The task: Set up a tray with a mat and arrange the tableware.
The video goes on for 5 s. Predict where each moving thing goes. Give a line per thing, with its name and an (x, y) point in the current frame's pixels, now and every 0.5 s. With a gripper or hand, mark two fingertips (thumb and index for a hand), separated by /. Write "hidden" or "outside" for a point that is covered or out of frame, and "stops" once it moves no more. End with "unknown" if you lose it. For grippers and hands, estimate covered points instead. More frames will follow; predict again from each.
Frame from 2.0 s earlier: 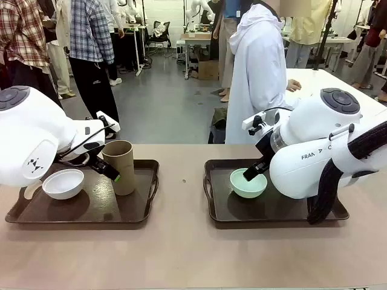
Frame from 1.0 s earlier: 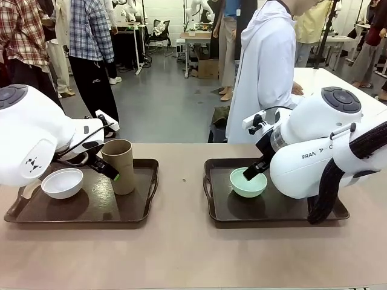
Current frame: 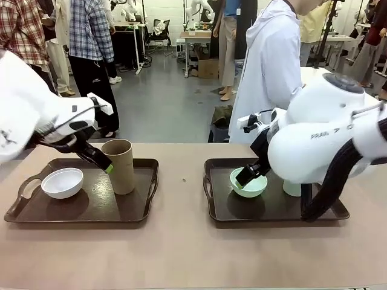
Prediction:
beige cloth mat: hidden hidden hidden (305, 91) (276, 100) (256, 106) (247, 114) (253, 120) (258, 126) (258, 128) (255, 128)
hand on the left: outside (313, 85)/(317, 90) (307, 84)/(309, 90) (301, 83)/(302, 90) (266, 91)/(266, 98) (243, 98)/(244, 105) (233, 106)/(232, 112) (238, 112)/(235, 118) (242, 118)/(237, 123) (241, 120)/(236, 125) (238, 120)/(233, 125)
hand on the right: outside outside outside (302, 82)/(306, 85) (281, 90)/(284, 92) (265, 97)/(266, 101) (262, 106)/(265, 110) (268, 112)/(272, 116) (273, 117)/(279, 122) (273, 119)/(279, 124) (270, 118)/(276, 123)
robot's left gripper: (107, 170)/(86, 157) (82, 189)/(59, 173) (81, 187)/(58, 173) (51, 152)/(41, 154) (10, 145)/(11, 159) (2, 155)/(2, 171) outside stops
robot's right gripper: (263, 177)/(241, 187) (314, 178)/(285, 189) (319, 178)/(290, 188) (351, 172)/(331, 166) (378, 177)/(369, 156) (384, 181)/(378, 159) outside/(381, 160) stops

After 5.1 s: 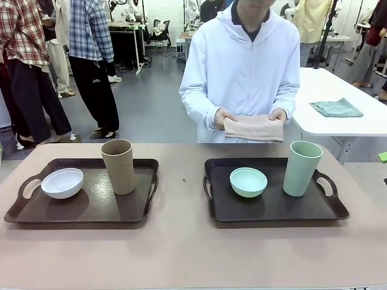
beige cloth mat: (254, 128) (249, 123) (249, 126) (249, 128) (249, 130) (251, 117) (249, 112) (248, 117) (250, 123) (251, 130) (255, 121)
hand on the left: (237, 120)/(232, 125) (232, 121)/(226, 127) (236, 114)/(231, 120) (240, 106)/(236, 113) (243, 101)/(240, 108) (247, 96)/(245, 100) (240, 96)/(242, 101) (236, 101)/(239, 106) (240, 101)/(241, 106) (244, 101)/(243, 106) (223, 96)/(218, 100)
hand on the right: (270, 118)/(275, 123) (264, 106)/(270, 111) (257, 105)/(261, 111) (250, 105)/(252, 110) (244, 103)/(245, 108) (258, 109)/(257, 125) (259, 108)/(260, 124) (252, 103)/(256, 112) (252, 101)/(255, 107) (251, 98)/(253, 102) (284, 98)/(288, 101)
robot's left gripper: outside outside (1, 155)/outside (46, 106)/(30, 117) (127, 110)/(101, 114) (159, 118)/(129, 121) (152, 115)/(123, 119) (192, 125)/(159, 129) (218, 147)/(185, 146) stops
robot's right gripper: outside/(381, 160) outside/(381, 160) outside/(381, 160) outside (376, 140)/(383, 149) (378, 142)/(385, 152) (377, 141)/(385, 152) (359, 133)/(373, 153) (343, 140)/(360, 158) (342, 141)/(359, 158) (333, 144)/(349, 161)

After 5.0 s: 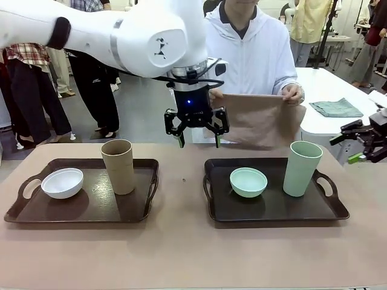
beige cloth mat: (255, 121) (255, 110) (247, 105) (243, 110) (247, 118) (249, 122) (247, 123) stops
hand on the left: (223, 96)/(218, 100) (221, 77)/(219, 82) (236, 75)/(234, 81) (252, 80)/(248, 86) (253, 89)/(249, 94) (247, 92)/(244, 97) (249, 95)/(246, 99) (249, 95)/(246, 99) (237, 91)/(235, 96) (221, 88)/(220, 93) outside
hand on the right: (284, 98)/(288, 101) (282, 106)/(286, 109) (265, 79)/(262, 87) (253, 85)/(256, 90) (251, 89)/(251, 93) (246, 89)/(248, 92) (245, 91)/(249, 95) (248, 90)/(251, 94) (257, 89)/(259, 93) (267, 89)/(270, 92) (274, 92)/(276, 95)
robot's left gripper: (217, 145)/(184, 145) (223, 159)/(193, 158) (233, 167)/(203, 166) (238, 171)/(210, 169) (240, 171)/(212, 169) (238, 170)/(210, 168) (242, 169)/(214, 168) (243, 171)/(216, 170) (246, 174)/(219, 172) (245, 181)/(221, 178) (243, 179)/(226, 177)
robot's right gripper: (333, 144)/(349, 161) (315, 150)/(330, 166) (308, 159)/(322, 175) (301, 160)/(311, 175) (296, 161)/(306, 176) (300, 161)/(310, 176) (299, 165)/(309, 181) (297, 166)/(307, 182) (290, 168)/(300, 184) (285, 172)/(294, 185) (284, 173)/(293, 185)

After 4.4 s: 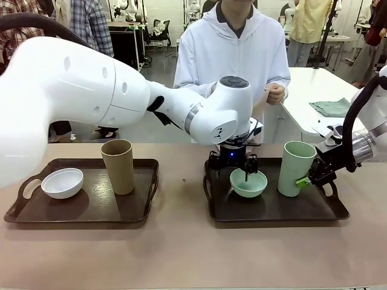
mint green bowl: (249, 182) (248, 182) (248, 182) (249, 169) (251, 137) (252, 111) stops
mint green cup: (296, 169) (297, 168) (297, 168) (304, 157) (320, 131) (333, 109) stops
beige cloth mat: (246, 121) (245, 122) (245, 123) (247, 117) (251, 100) (254, 88) (255, 97) (259, 139) (273, 169) (277, 192) (277, 202)
hand on the left: (221, 88)/(220, 93) outside outside outside outside (201, 47)/(198, 53) (203, 53)/(204, 59) (209, 118)/(208, 124) (211, 167)/(213, 175) (216, 190)/(214, 198) (207, 166)/(200, 179)
hand on the right: (265, 89)/(269, 92) (273, 91)/(275, 95) (280, 93)/(280, 98) (290, 84)/(289, 89) (304, 56)/(304, 62) (315, 37)/(314, 43) (312, 48)/(311, 54) (321, 118)/(323, 123) (349, 166)/(351, 171) (350, 190)/(354, 197) (317, 165)/(329, 174)
robot's left gripper: (246, 179)/(220, 176) (240, 179)/(231, 178) (234, 182)/(227, 181) (232, 180)/(230, 179) (231, 147)/(230, 147) (231, 110)/(230, 110) stops
robot's right gripper: (286, 170)/(296, 185) (285, 176)/(289, 182) (285, 179)/(287, 181) (286, 176)/(291, 183) (299, 139)/(309, 154) (314, 114)/(327, 132) stops

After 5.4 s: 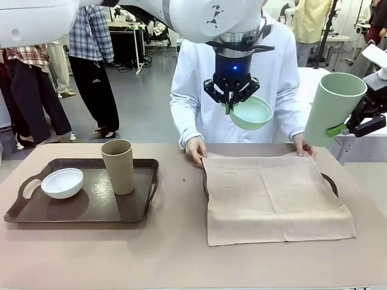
mint green bowl: (251, 113) (251, 113) (251, 115) (250, 145) (247, 161) (247, 165) (247, 168) (246, 174) (246, 179) stops
mint green cup: (334, 109) (334, 109) (333, 111) (321, 137) (313, 152) (308, 157) (304, 160) (301, 165) (297, 170) stops
hand on the left: (206, 156)/(202, 166) (203, 130)/(201, 135) (192, 139)/(188, 144) (197, 142)/(193, 147) outside outside outside outside (301, 115)/(301, 119) (334, 107)/(333, 112) (349, 108)/(350, 113)
hand on the right: (300, 155)/(310, 155) (266, 135)/(270, 140) (264, 140)/(268, 144) (269, 142)/(273, 146) (266, 141)/(270, 145) (257, 136)/(258, 141) outside outside outside outside outside
robot's left gripper: (230, 112)/(229, 112) (230, 112)/(229, 112) (230, 114)/(229, 114) (233, 144)/(231, 144) (227, 163)/(226, 163) (228, 165)/(227, 165) (230, 167)/(228, 167) (229, 176)/(228, 176) (230, 180)/(229, 180) (243, 178)/(217, 180) (240, 177)/(220, 178)
robot's right gripper: (314, 115)/(327, 134) (314, 115)/(327, 134) (314, 116)/(327, 134) (303, 144)/(317, 161) (297, 156)/(310, 173) (291, 162)/(304, 177) (291, 165)/(304, 180) (285, 171)/(298, 185) (284, 173)/(296, 187) (283, 174)/(296, 189) (297, 169)/(311, 185)

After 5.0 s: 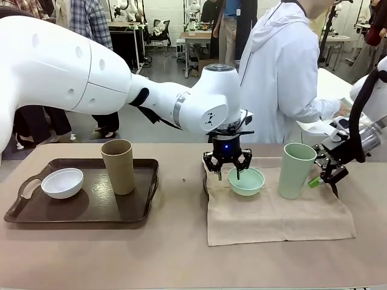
teal folded cloth: (340, 108) hidden hidden hidden hidden hidden (232, 113) (199, 112) (177, 109) (151, 108) (123, 112)
hand on the left: (349, 108)/(350, 113) outside outside outside outside outside (218, 106)/(216, 112) (185, 101)/(183, 106) (166, 95)/(163, 100) (140, 94)/(139, 99) (109, 99)/(106, 103)
hand on the right: outside outside outside outside outside outside (243, 105)/(246, 110) (213, 107)/(216, 115) (193, 106)/(195, 114) (167, 106)/(168, 114) (139, 108)/(140, 117)
robot's left gripper: (240, 177)/(220, 178) (241, 163)/(214, 163) (238, 141)/(206, 140) (224, 118)/(190, 115) (219, 111)/(185, 108) (219, 111)/(185, 109) (220, 111)/(186, 109) (220, 111)/(186, 109) (201, 113)/(168, 113) (146, 103)/(113, 109) (96, 106)/(67, 120)
robot's right gripper: (297, 169)/(311, 185) (320, 151)/(327, 165) (339, 138)/(333, 150) (330, 129)/(312, 140) (328, 121)/(305, 132) (327, 122)/(305, 133) (327, 122)/(305, 133) (327, 122)/(305, 133) (333, 125)/(310, 134) (355, 132)/(330, 132) (378, 137)/(352, 128)

